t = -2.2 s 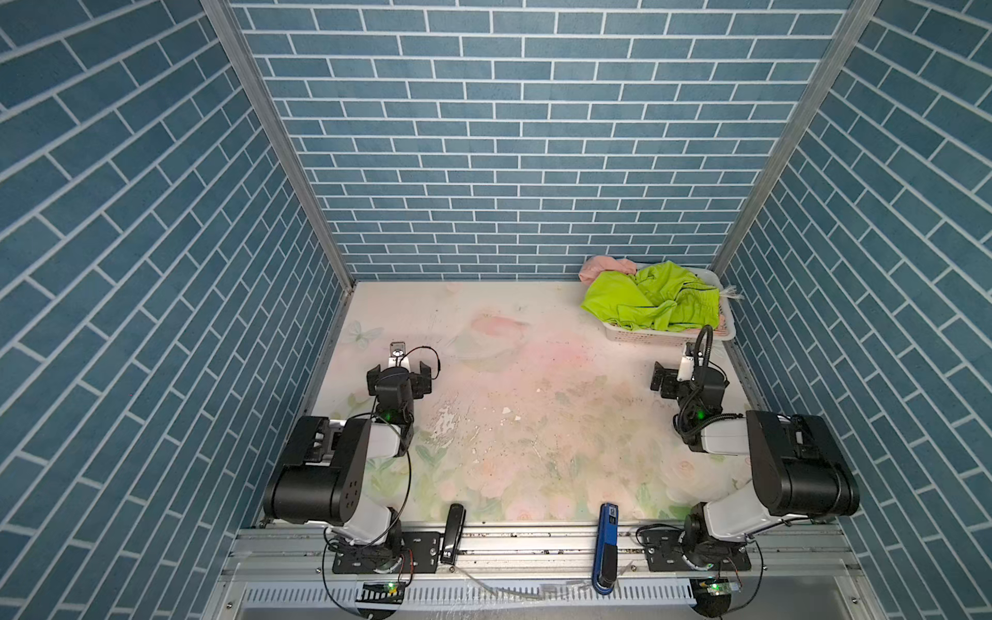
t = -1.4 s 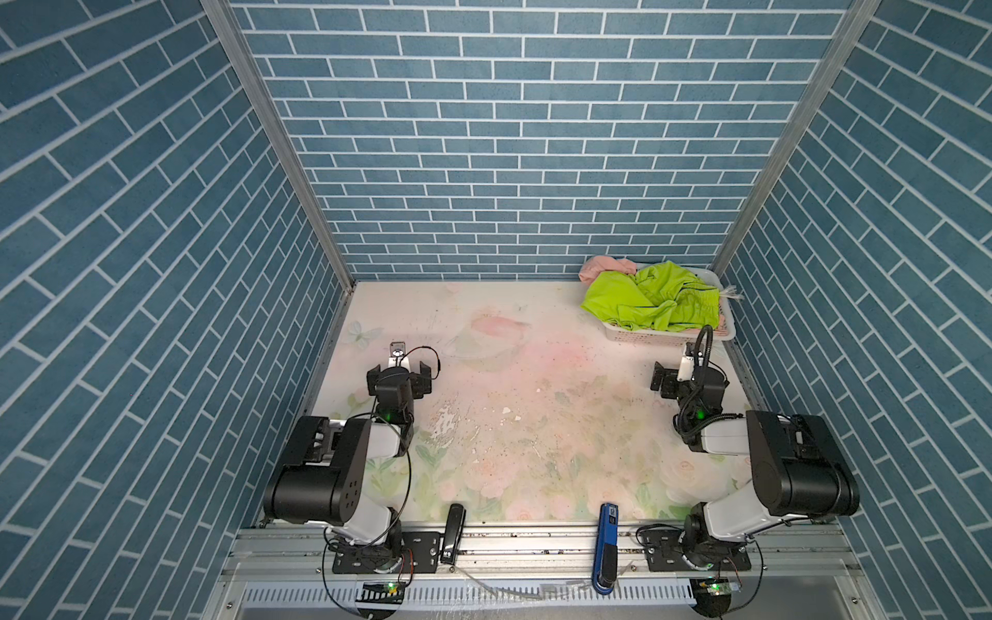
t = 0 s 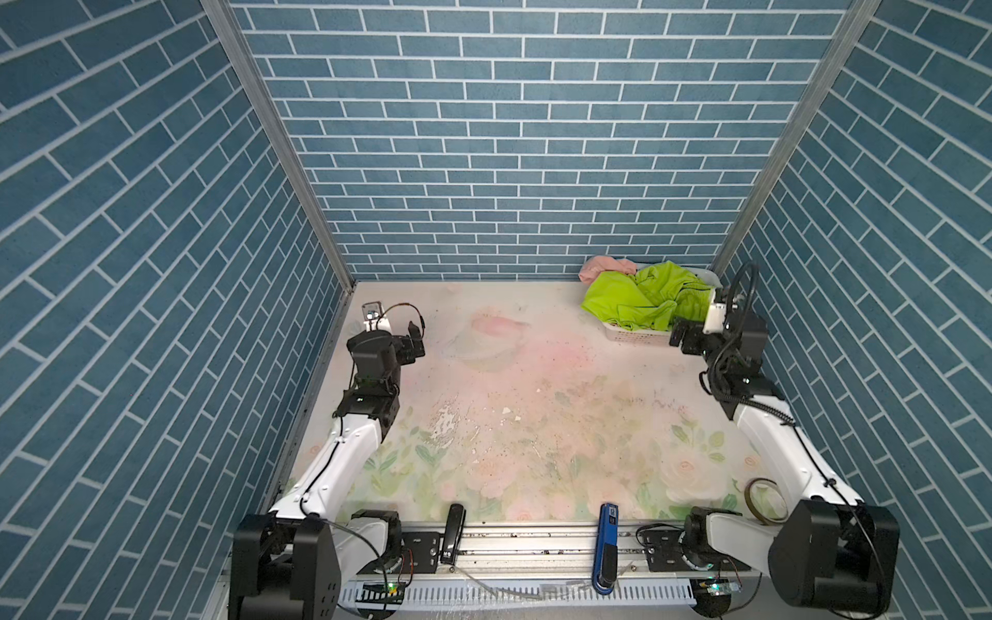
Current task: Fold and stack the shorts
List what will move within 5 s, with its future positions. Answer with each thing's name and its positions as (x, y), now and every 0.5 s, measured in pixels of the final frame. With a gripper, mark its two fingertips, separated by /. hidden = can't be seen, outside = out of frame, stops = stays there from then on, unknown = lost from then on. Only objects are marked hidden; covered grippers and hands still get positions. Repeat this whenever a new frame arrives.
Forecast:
lime green shorts: (653, 298) (653, 298) (652, 297) (650, 292) (665, 265) (633, 273) (568, 318) (556, 340) stops
robot's left gripper: (369, 332)/(411, 324) (404, 340)/(443, 335) (406, 350)/(445, 344) (401, 351)/(441, 345) (402, 352)/(442, 346) (399, 355)/(440, 349) (399, 355)/(440, 351) (410, 378)/(449, 372) (468, 391)/(502, 393) (499, 383)/(532, 392) (492, 381)/(521, 395)
robot's right gripper: (675, 317)/(715, 321) (660, 297)/(695, 302) (653, 311)/(658, 312) (663, 276)/(663, 276) (679, 201)/(680, 201) (620, 173)/(621, 173) (491, 285)/(491, 285) (465, 308)/(476, 302) (602, 346)/(624, 344) (626, 380)/(649, 385) (617, 358)/(633, 363)

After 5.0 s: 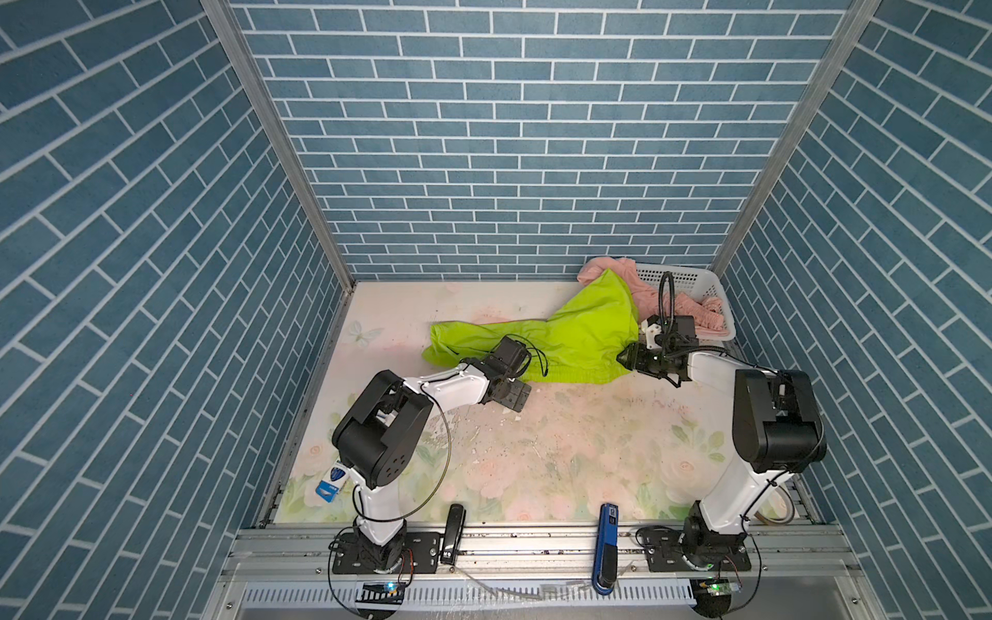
lime green shorts: (558, 341) (558, 341) (552, 341) (552, 341) (551, 341) (546, 337) (531, 342) (519, 363) (517, 377) (513, 365) (514, 340)
robot's left gripper: (492, 381)/(521, 395) (500, 385)/(500, 385) (494, 372)/(514, 384) (497, 380)/(520, 396) (515, 374)/(515, 375) (490, 346)/(491, 346) (435, 331)/(436, 331) (381, 318)/(382, 319) (402, 321)/(404, 321) (419, 305)/(419, 305) (406, 291)/(406, 291)
robot's right gripper: (617, 358)/(633, 363) (620, 360)/(620, 360) (607, 352)/(608, 352) (606, 358)/(607, 358) (607, 358)/(608, 358) (604, 338)/(605, 338) (606, 308)/(607, 307) (590, 301)/(590, 300) (583, 318)/(584, 317) (554, 290)/(555, 289) (565, 279)/(566, 279)

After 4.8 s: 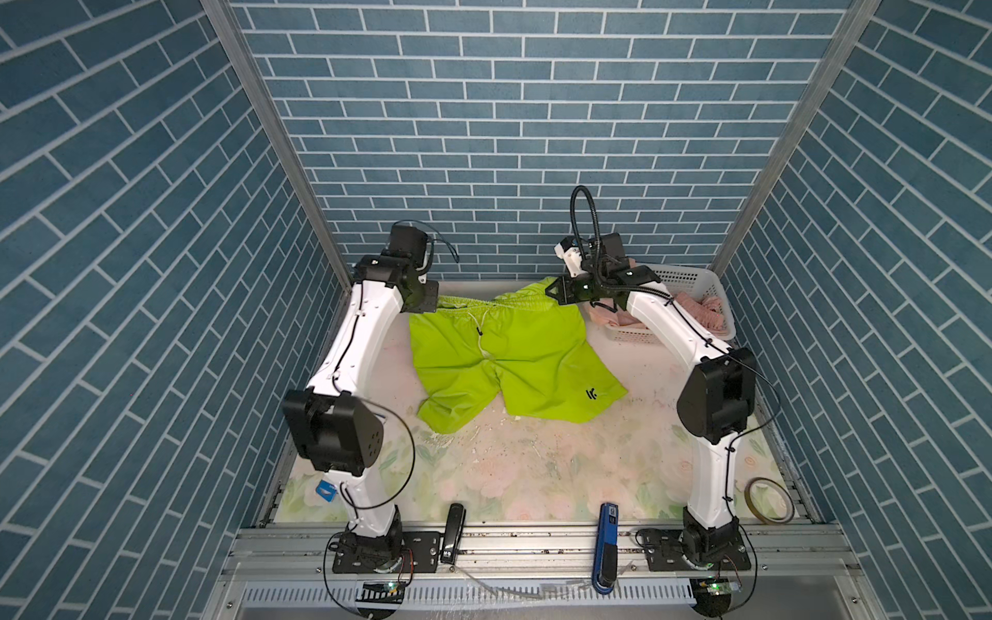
lime green shorts: (510, 355) (519, 318) (519, 370) (504, 374) (499, 367) (499, 368) (499, 369) (499, 369) (499, 369) (508, 371) (508, 372)
robot's left gripper: (418, 299)/(419, 299) (388, 303)/(389, 303) (386, 311)/(387, 312) (412, 306)/(413, 306) (390, 305)/(426, 304) (399, 365)/(441, 360) (431, 426)/(471, 428) (443, 426)/(481, 436) (471, 425)/(471, 425) (469, 401)/(486, 405) (431, 397)/(470, 400)
robot's right gripper: (547, 290)/(548, 290) (616, 279)/(616, 278) (587, 295)/(588, 295) (537, 289)/(538, 289) (517, 287)/(531, 286) (575, 329)/(595, 323) (583, 426)/(604, 419) (598, 412)/(598, 412) (609, 402)/(609, 402) (597, 393)/(615, 388) (537, 453)/(550, 430)

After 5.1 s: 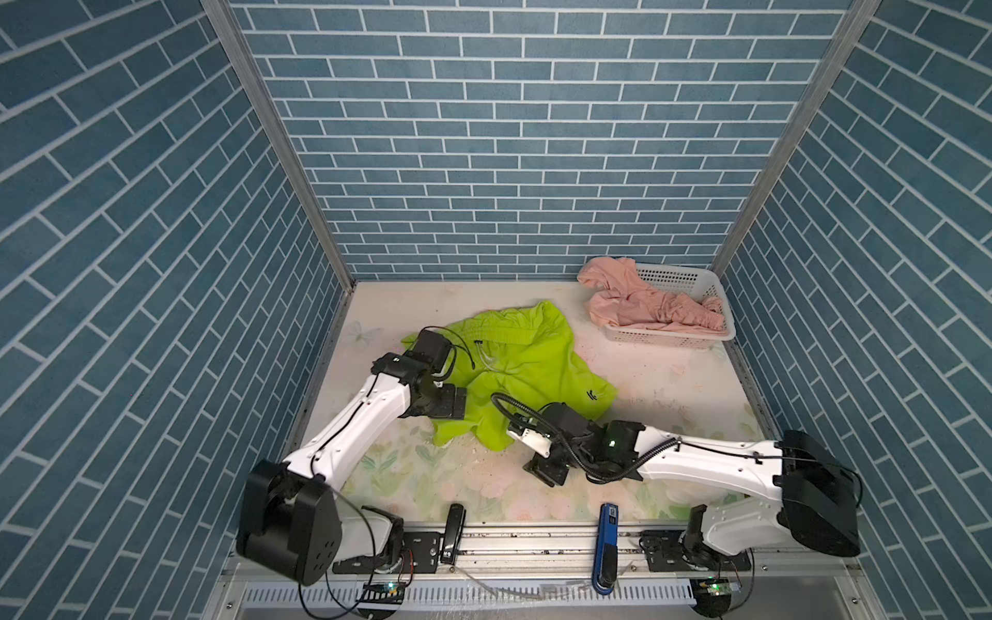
robot's left gripper: (421, 409)/(461, 409) (415, 436)/(452, 421) (422, 439)/(456, 423) (417, 413)/(453, 398) (416, 415)/(452, 401) (414, 422)/(450, 407) (410, 418)/(446, 403) (403, 410)/(440, 395) (412, 433)/(446, 415) (422, 452)/(450, 433) (427, 442)/(453, 426)
robot's right gripper: (526, 467)/(537, 440) (505, 456)/(512, 436) (500, 441)/(500, 441) (497, 432)/(497, 432) (514, 427)/(514, 427) (513, 471)/(520, 446) (499, 449)/(506, 428) (499, 444)/(499, 444) (507, 421)/(507, 419) (512, 444)/(519, 434) (508, 434)/(521, 428)

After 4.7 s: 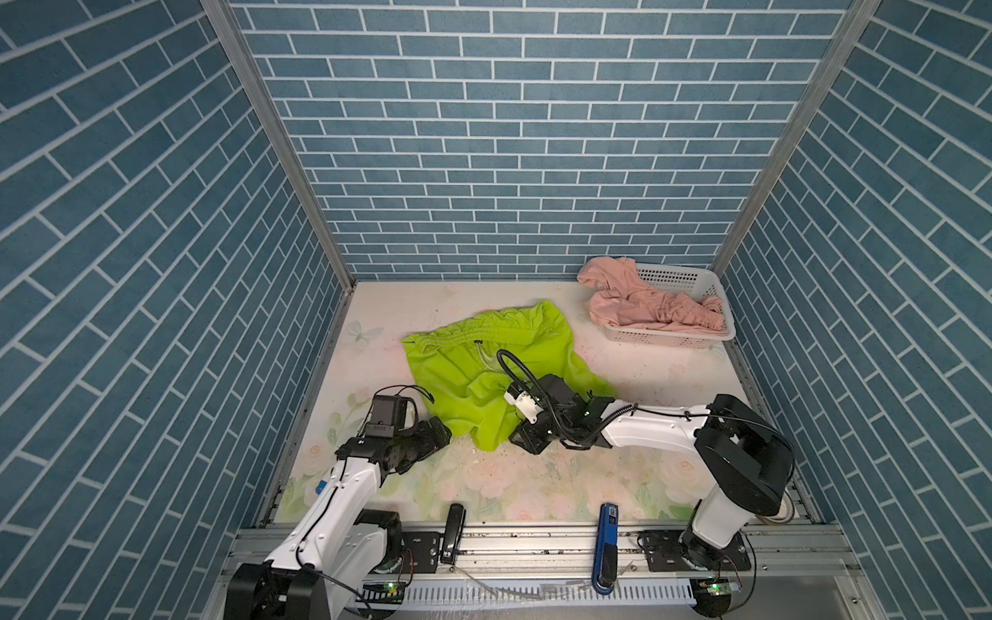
lime green shorts: (508, 372) (508, 372) (505, 372) (505, 382) (505, 391) stops
robot's left gripper: (424, 450)/(452, 433) (428, 442)/(453, 428) (442, 419)/(442, 419) (447, 425)/(450, 423) (412, 390)/(450, 375) (472, 358)/(507, 369) (483, 338)/(510, 360) (482, 324)/(506, 347) (455, 291)/(481, 309) (513, 326)/(542, 347) (498, 329)/(527, 345)
robot's right gripper: (510, 439)/(519, 431) (501, 427)/(511, 423) (509, 423)/(509, 423) (520, 420)/(520, 420) (529, 434)/(540, 429) (557, 418)/(573, 413) (572, 431)/(590, 427) (571, 429)/(590, 425) (582, 431)/(604, 429) stops

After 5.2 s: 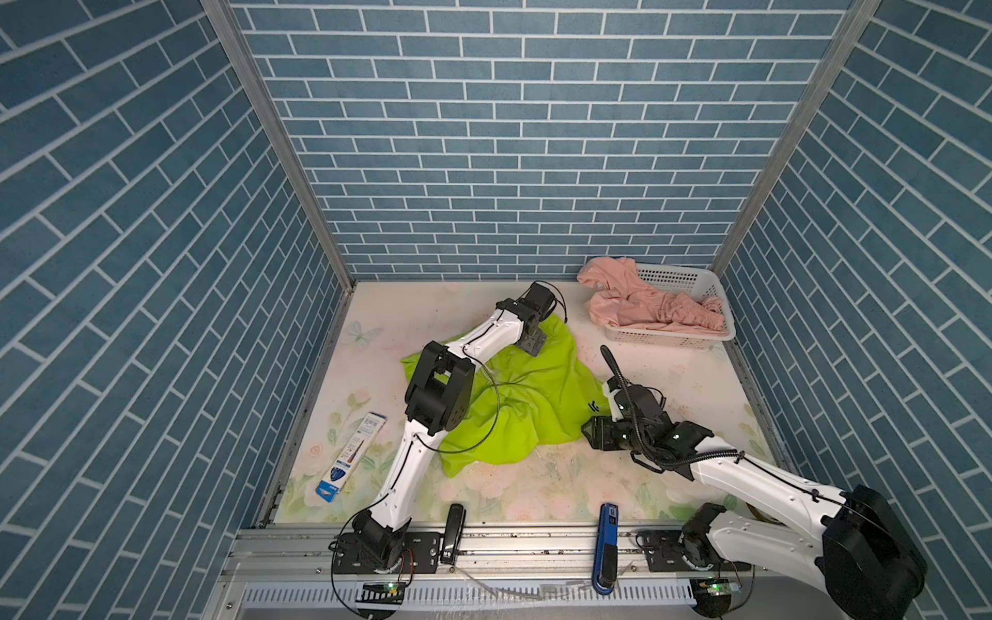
lime green shorts: (505, 392) (495, 382) (490, 378) (490, 378) (490, 380) (490, 377) (490, 376) (490, 375) (493, 374) (502, 373) (506, 372)
robot's left gripper: (502, 324)/(531, 340) (471, 287)/(497, 306) (412, 263)/(441, 280) (456, 304)/(488, 317) (500, 310)/(526, 326) (460, 288)/(488, 299) (428, 299)/(460, 304) (412, 371)/(449, 365) (412, 382)/(448, 374) (409, 383)/(446, 375) (400, 351)/(436, 345)
robot's right gripper: (583, 428)/(604, 428) (583, 429)/(604, 428) (573, 416)/(595, 415) (564, 411)/(585, 411) (567, 415)/(582, 415) (568, 418)/(587, 418) (557, 415)/(575, 412) (535, 440)/(551, 430) (533, 434)/(538, 430) (580, 418)/(582, 417) (581, 407)/(597, 402)

